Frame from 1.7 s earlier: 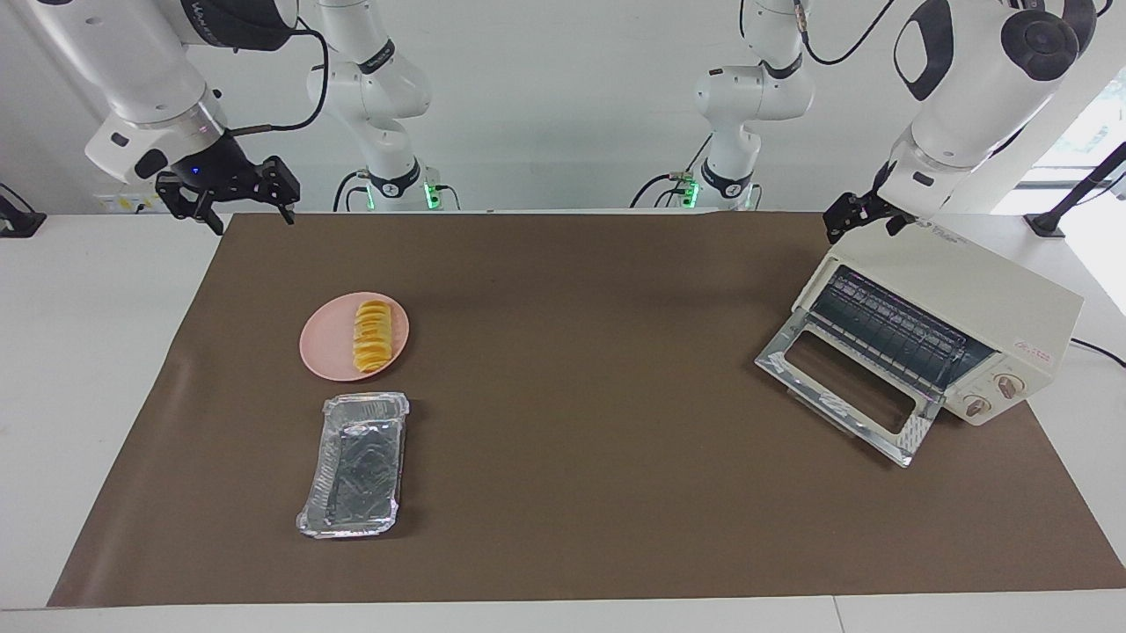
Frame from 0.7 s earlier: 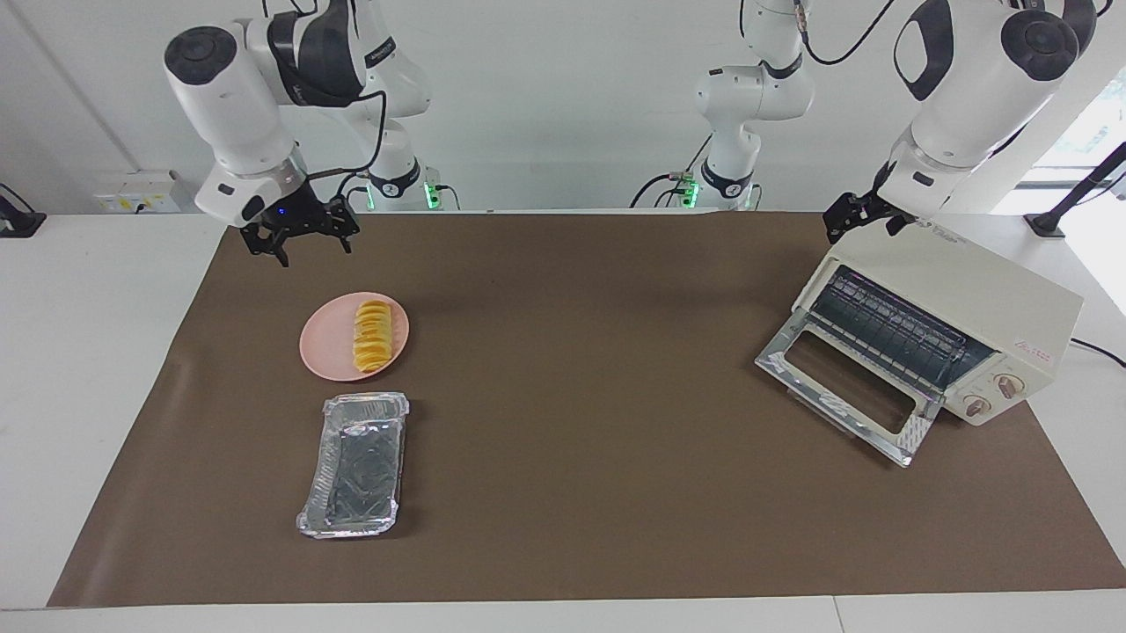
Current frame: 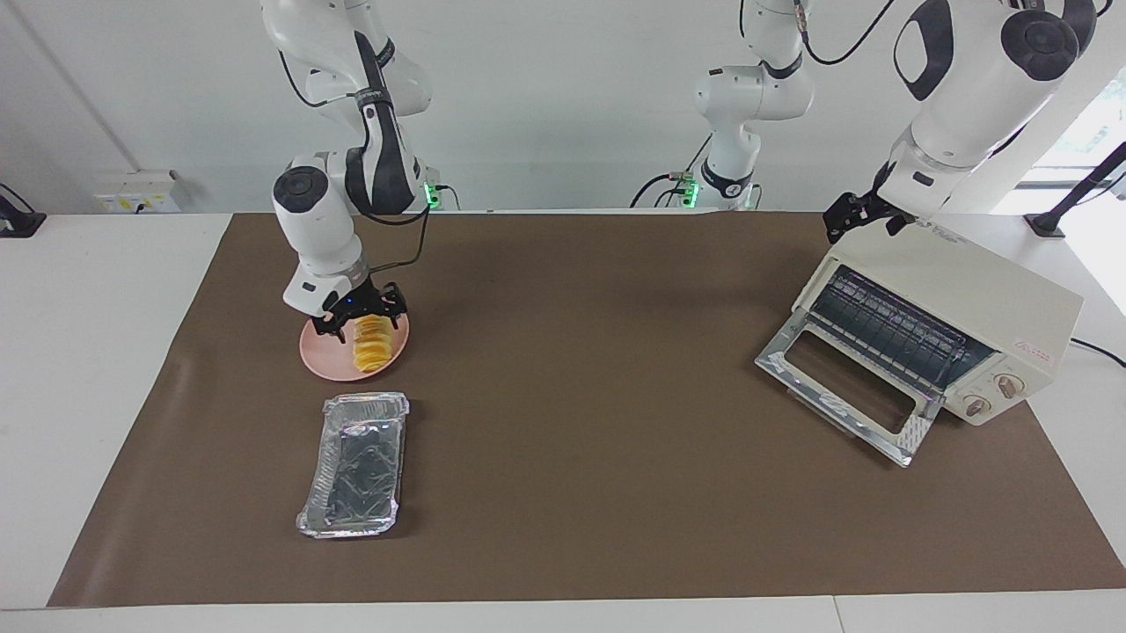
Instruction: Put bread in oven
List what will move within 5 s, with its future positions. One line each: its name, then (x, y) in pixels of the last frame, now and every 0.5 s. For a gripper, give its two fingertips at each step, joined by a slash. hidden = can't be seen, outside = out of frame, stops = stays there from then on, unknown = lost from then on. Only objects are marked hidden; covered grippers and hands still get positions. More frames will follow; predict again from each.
yellow ridged bread: (373, 336) (373, 336) (375, 336) (375, 333) (359, 337) (338, 362) (347, 431) (359, 464) (361, 470) (359, 473) (351, 470)
robot's right gripper: (343, 339)/(391, 326) (350, 352)/(397, 340) (361, 355)/(391, 347) (368, 354)/(379, 351) (347, 342)/(353, 340) (329, 382)/(337, 380) (340, 465)/(348, 463) (351, 485)/(358, 483) (327, 481)/(374, 472) (285, 477)/(344, 463) (298, 479)/(333, 470)

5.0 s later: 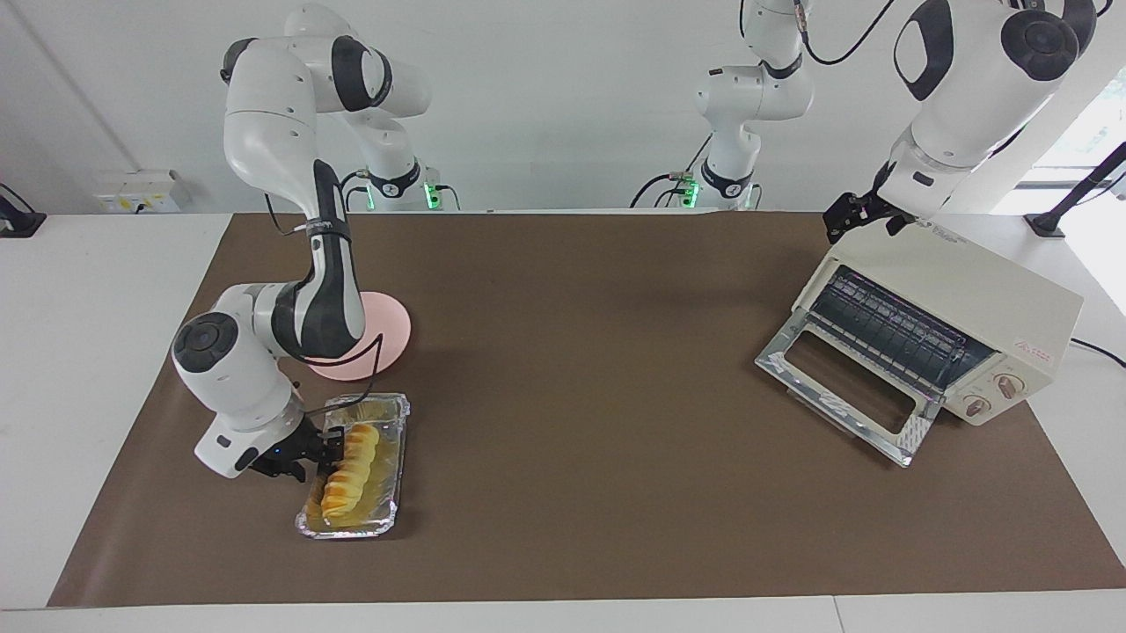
yellow ridged bread: (350, 469) (355, 467) (410, 436) (524, 388) (589, 378) (592, 389) stops
foil tray: (357, 464) (357, 458) (415, 425) (534, 379) (600, 370) (599, 380) stops
robot's left gripper: (836, 238)/(891, 230) (836, 238)/(891, 230) (836, 238)/(891, 230) (836, 238)/(891, 230) (836, 238)/(891, 230) (836, 238)/(891, 230) (832, 240)/(888, 232) (756, 278)/(810, 273) (578, 350)/(629, 349) (553, 375)/(602, 375) (533, 369)/(581, 370)
robot's right gripper: (300, 478)/(332, 470) (318, 472)/(319, 471) (338, 441)/(340, 441) (507, 375)/(508, 375) (568, 379)/(569, 379) (562, 385)/(563, 385) (542, 378)/(573, 378) (423, 359)/(480, 360) (313, 340)/(373, 330) (272, 256)/(335, 246) (258, 235)/(321, 226)

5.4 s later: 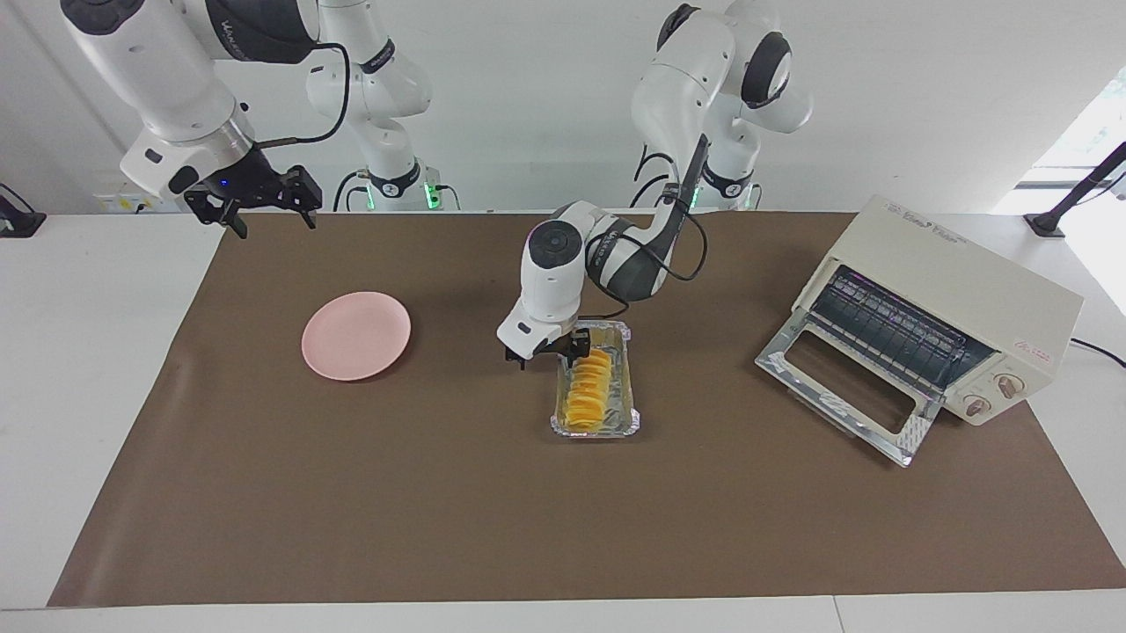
yellow ridged bread: (589, 389) (589, 389) (621, 378) (769, 371) (869, 356) (887, 350) (894, 344) (892, 344) (894, 336) stops
foil tray: (595, 378) (596, 380) (631, 371) (781, 363) (879, 348) (895, 343) (901, 338) stops
robot's left gripper: (523, 368)/(568, 366) (552, 378)/(565, 376) (589, 368)/(590, 367) (757, 380)/(758, 380) (846, 373)/(846, 373) (868, 369)/(869, 368) (880, 360)/(880, 359) (873, 362)/(873, 362) (862, 350)/(863, 349) (873, 337)/(873, 337) (868, 348)/(881, 334)

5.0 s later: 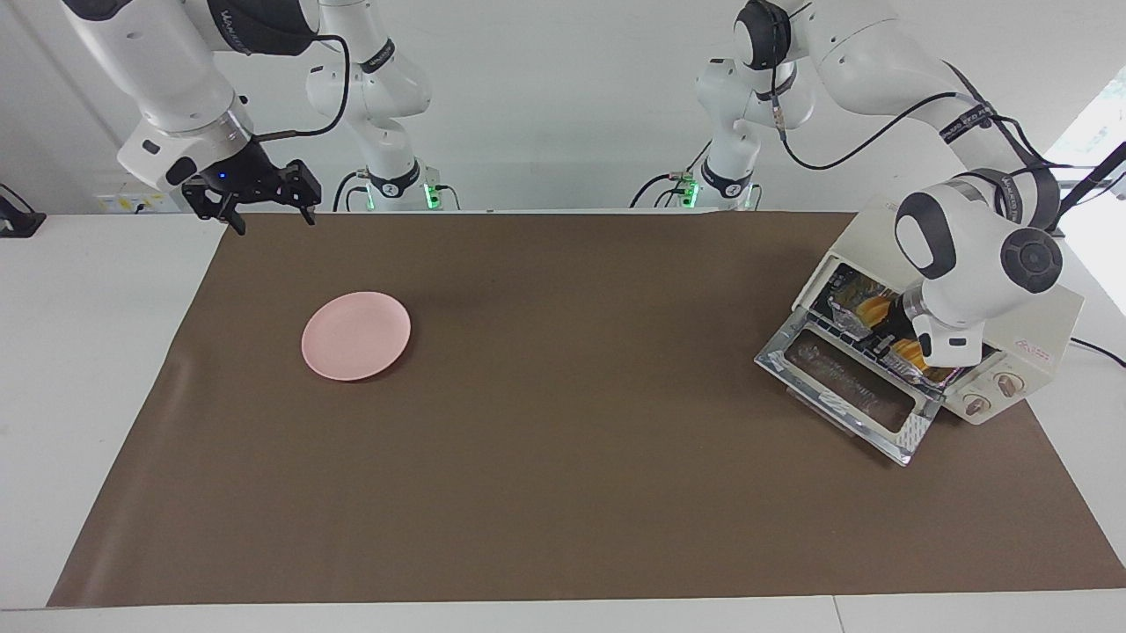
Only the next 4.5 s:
robot's left gripper: (868, 347)/(880, 334) (880, 371)/(913, 337) (883, 304)/(932, 288) (875, 261)/(925, 256) (873, 259)/(926, 252) (852, 236)/(905, 229) (838, 244)/(890, 237) (830, 250)/(882, 244) (833, 246)/(887, 242) (841, 241)/(898, 239)

